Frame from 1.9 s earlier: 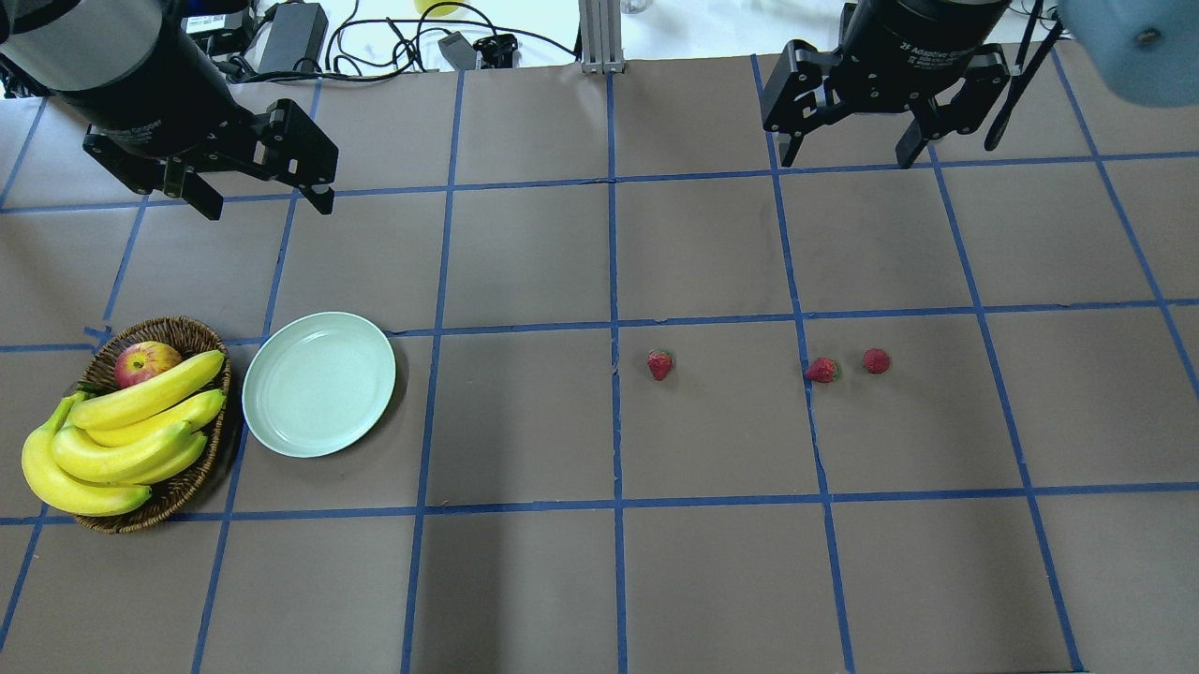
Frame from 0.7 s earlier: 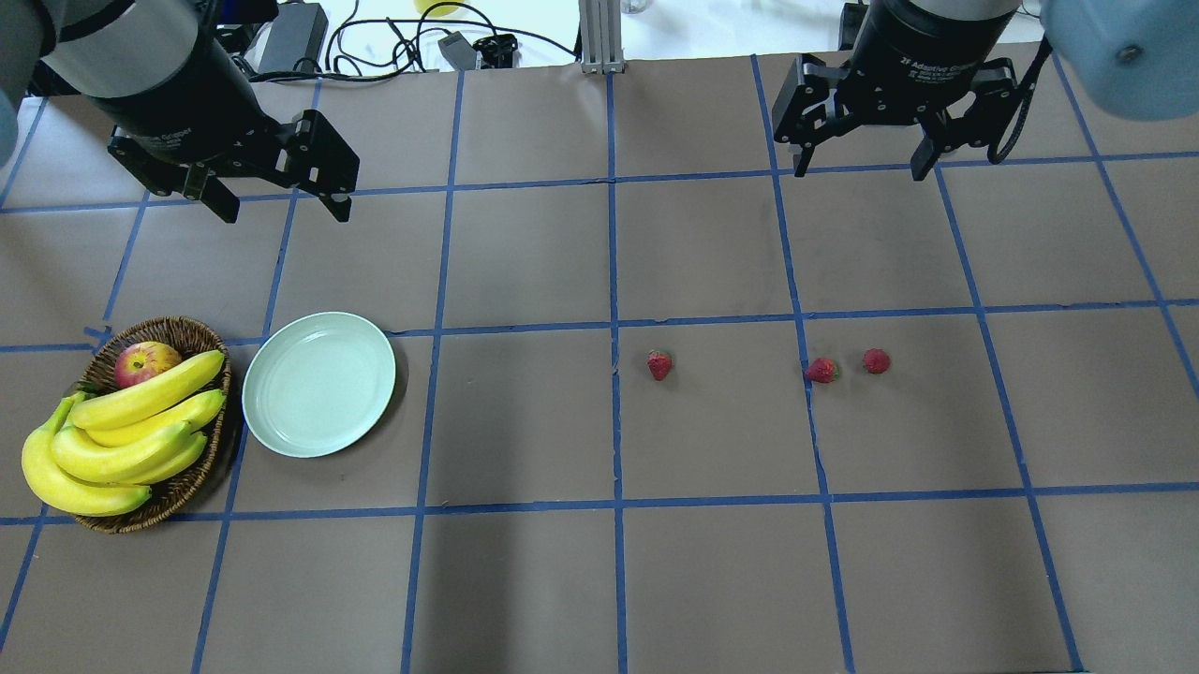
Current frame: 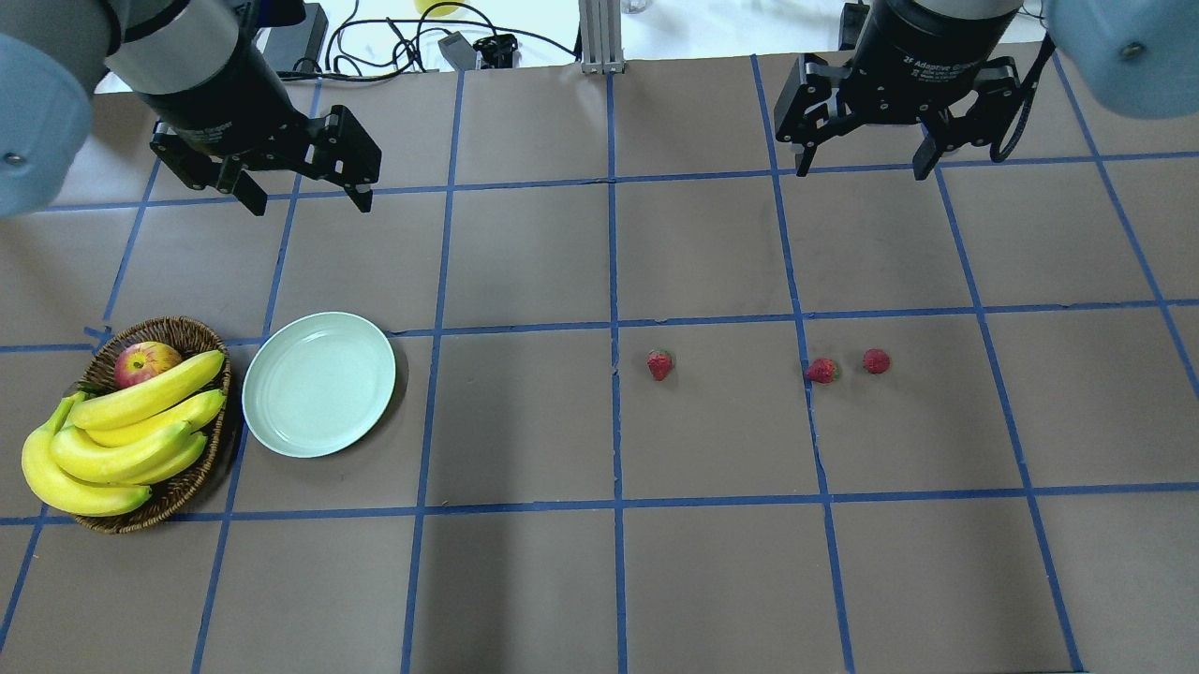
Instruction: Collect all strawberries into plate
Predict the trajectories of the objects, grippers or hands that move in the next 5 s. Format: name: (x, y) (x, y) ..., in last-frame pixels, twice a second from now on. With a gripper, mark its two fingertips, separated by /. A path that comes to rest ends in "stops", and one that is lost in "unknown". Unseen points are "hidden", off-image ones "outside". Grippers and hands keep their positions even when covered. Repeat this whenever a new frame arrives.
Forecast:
red strawberry: (659, 365) (659, 365) (659, 365) (659, 365) (659, 365) (659, 365) (659, 365) (647, 357) (609, 331) (524, 299) (373, 302)
robot's left gripper: (270, 208)/(367, 204) (328, 203)/(420, 200) (391, 209)/(479, 202) (454, 223)/(536, 212) (544, 275)/(616, 261) (603, 326)/(669, 313) (630, 357)/(691, 347) (651, 368)/(682, 363) (647, 359)/(669, 355) (513, 299)/(537, 297) (349, 303)/(375, 302)
robot's right gripper: (804, 167)/(912, 171) (803, 166)/(912, 171) (804, 167)/(913, 171) (804, 168)/(912, 172) (803, 168)/(912, 172) (804, 168)/(913, 172) (805, 169)/(913, 173) (806, 170)/(914, 173) (821, 174)/(926, 169) (826, 220)/(921, 211) (795, 311)/(872, 303)

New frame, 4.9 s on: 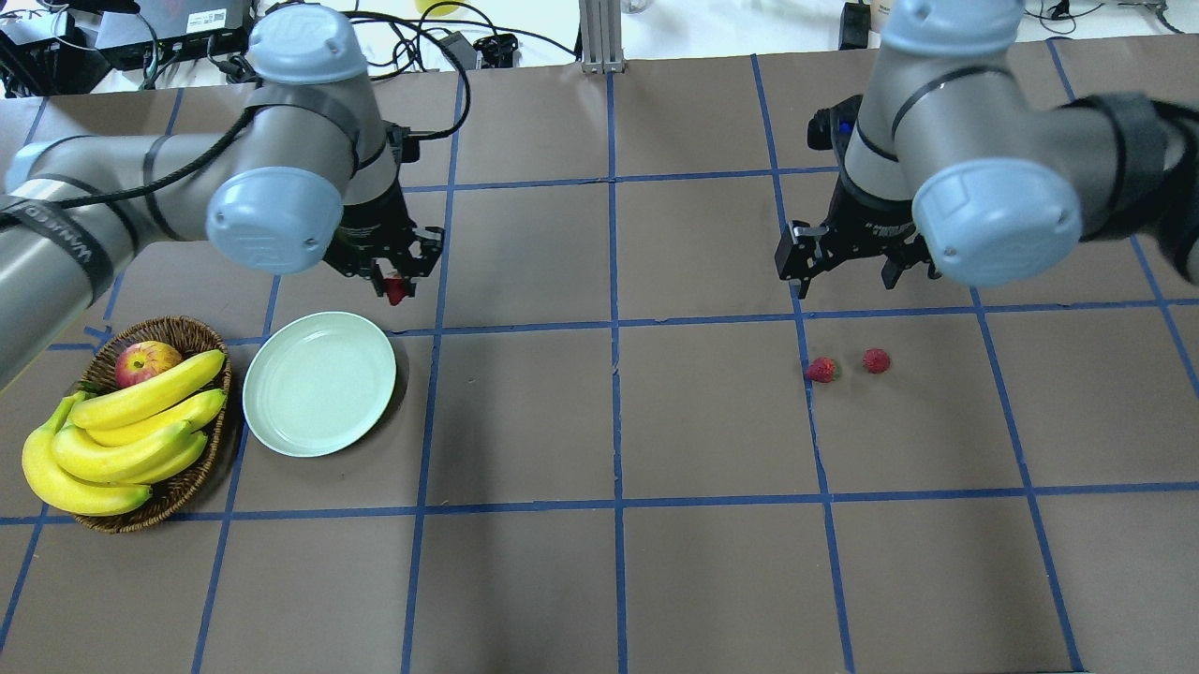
red strawberry: (393, 290) (311, 336) (302, 356) (347, 347) (361, 346) (363, 346) (363, 346) (363, 346) (363, 346) (363, 346) hidden
red strawberry: (822, 371) (822, 371) (822, 371) (819, 371) (787, 342) (667, 338) (569, 349) (537, 366) stops
robot's left gripper: (384, 293)/(409, 293) (297, 337)/(320, 337) (296, 358)/(318, 359) (286, 359)/(325, 360) (253, 347)/(316, 348) (227, 336)/(295, 335) (220, 324)/(288, 324) (217, 325)/(286, 323) (233, 321)/(300, 319) (351, 313)/(418, 303) (468, 331)/(534, 319)
robot's right gripper: (803, 291)/(884, 283) (785, 354)/(852, 344) (791, 369)/(851, 361) (804, 370)/(836, 366) (783, 341)/(812, 340) (663, 330)/(691, 336) (539, 345)/(566, 352) (524, 349)/(571, 358) (604, 297)/(675, 307) (771, 285)/(844, 286) (848, 332)/(917, 329)

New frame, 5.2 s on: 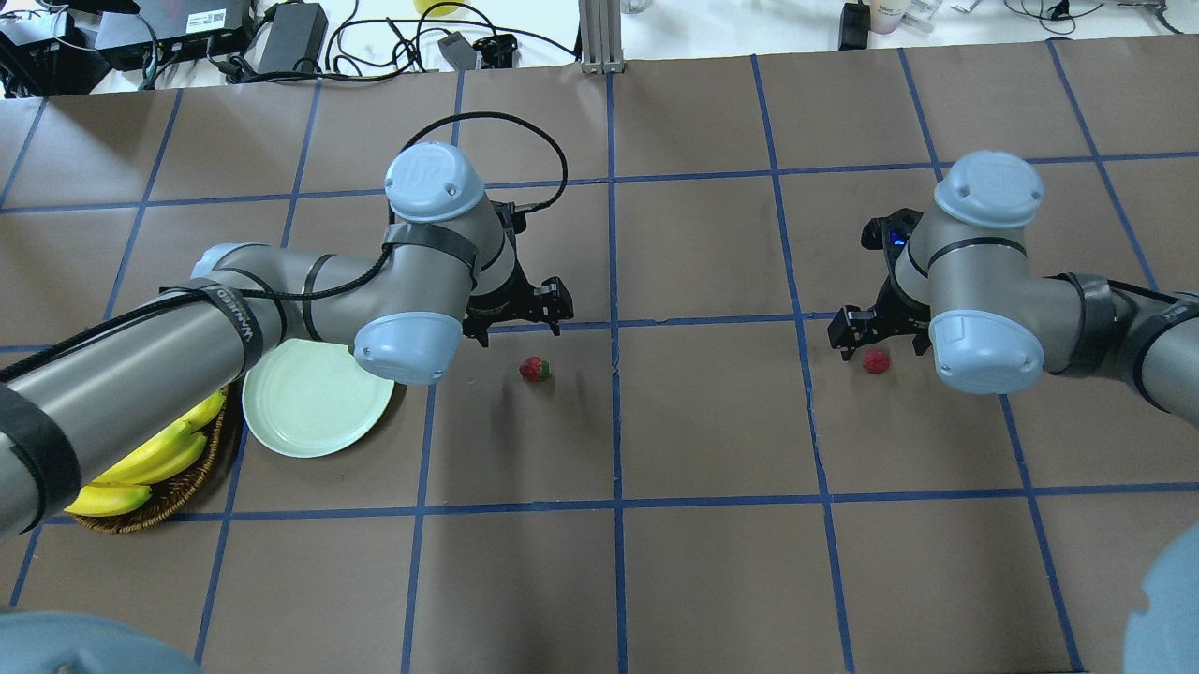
red strawberry: (536, 369) (536, 369) (539, 364) (465, 344) (367, 319) (298, 347) (282, 366) (270, 382) hidden hidden hidden
red strawberry: (875, 359) (875, 359) (844, 345) (743, 346) (624, 353) (555, 364) stops
robot's left gripper: (489, 342)/(554, 330) (514, 374)/(572, 366) (530, 373)/(557, 369) (488, 342)/(515, 338) (369, 317)/(396, 316) (296, 355)/(322, 355) (274, 355)/(320, 356) (287, 328)/(353, 328) (399, 330)/(468, 319) (484, 367)/(550, 353) (524, 385)/(574, 374)
robot's right gripper: (849, 351)/(916, 347) (861, 365)/(894, 364) (842, 350)/(866, 349) (753, 334)/(777, 336) (619, 348)/(642, 354) (542, 361)/(567, 368) (545, 329)/(612, 343) (649, 253)/(733, 266) (760, 201)/(857, 204) (820, 175)/(923, 178) (825, 170)/(929, 175)

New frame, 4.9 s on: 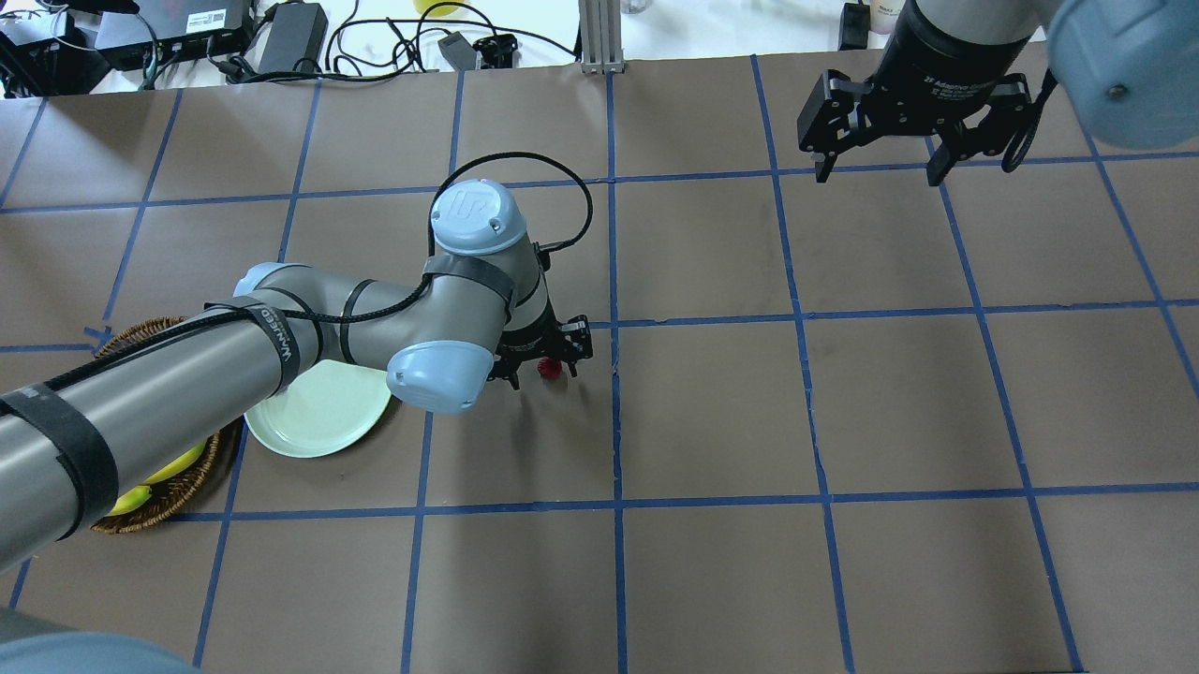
red strawberry: (551, 365) (549, 366) (547, 366) (529, 342) (456, 316) (332, 328) (321, 358) (336, 373) stops
robot's left gripper: (519, 383)/(573, 371) (535, 381)/(570, 373) (541, 379)/(564, 374) (534, 354)/(557, 349) (448, 328)/(471, 326) (310, 335)/(332, 336) (287, 354)/(312, 356) (266, 330)/(328, 334) (259, 285)/(324, 290) (221, 203)/(300, 216) (227, 186)/(315, 203)
robot's right gripper: (824, 172)/(927, 176) (828, 165)/(934, 170) (828, 170)/(934, 174) (843, 170)/(950, 169) (864, 182)/(975, 173) (861, 185)/(972, 181) (860, 188)/(972, 184) (858, 187)/(970, 183) (857, 187)/(968, 183) (851, 187)/(960, 184) (832, 181)/(939, 181)

